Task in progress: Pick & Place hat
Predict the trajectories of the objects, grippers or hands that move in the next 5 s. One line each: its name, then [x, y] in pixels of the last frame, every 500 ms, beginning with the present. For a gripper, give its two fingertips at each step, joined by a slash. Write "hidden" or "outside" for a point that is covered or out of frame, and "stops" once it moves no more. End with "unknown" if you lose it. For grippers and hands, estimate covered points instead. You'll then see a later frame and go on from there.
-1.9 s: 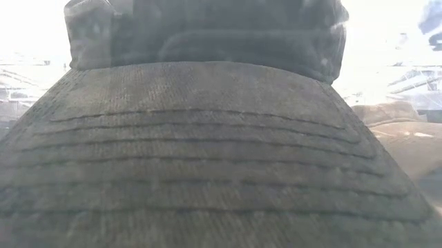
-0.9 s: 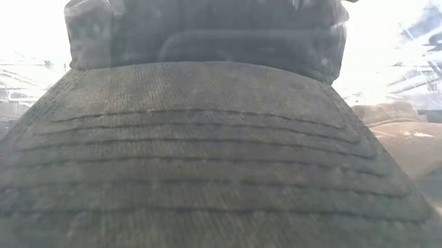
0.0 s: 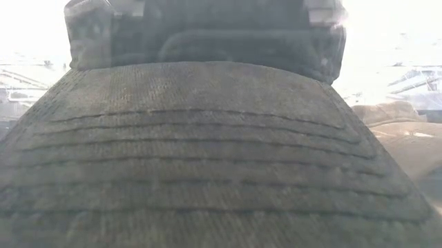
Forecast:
robot gripper: outside [345, 114]/[356, 91] [349, 120]/[369, 110] [349, 120]/[369, 110] [349, 118]/[369, 109] [349, 118]/[369, 109] [344, 92]/[366, 84] outside outside outside outside

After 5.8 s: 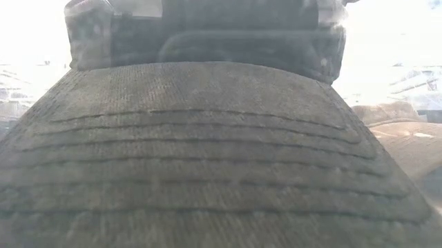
tan cap: [395, 141] [395, 141] [395, 141] [395, 141] [395, 141] [395, 141] [395, 141] [395, 141] [396, 142] [396, 144] [352, 96]
robot gripper: outside outside outside outside outside [331, 74]/[354, 56] [338, 85]/[361, 65] [346, 98]/[370, 76] [351, 110]/[377, 95] [354, 123]/[383, 120] [350, 118]/[376, 121]

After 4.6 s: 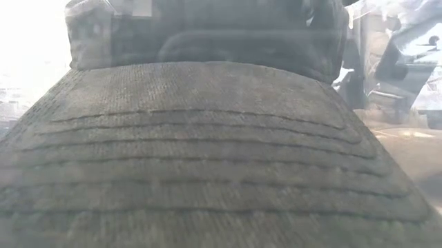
tan cap: [396, 145] [341, 84] hidden hidden hidden hidden hidden hidden hidden hidden hidden
robot gripper: [355, 126]/[384, 125] [349, 116]/[374, 121] outside outside outside outside outside outside outside outside outside

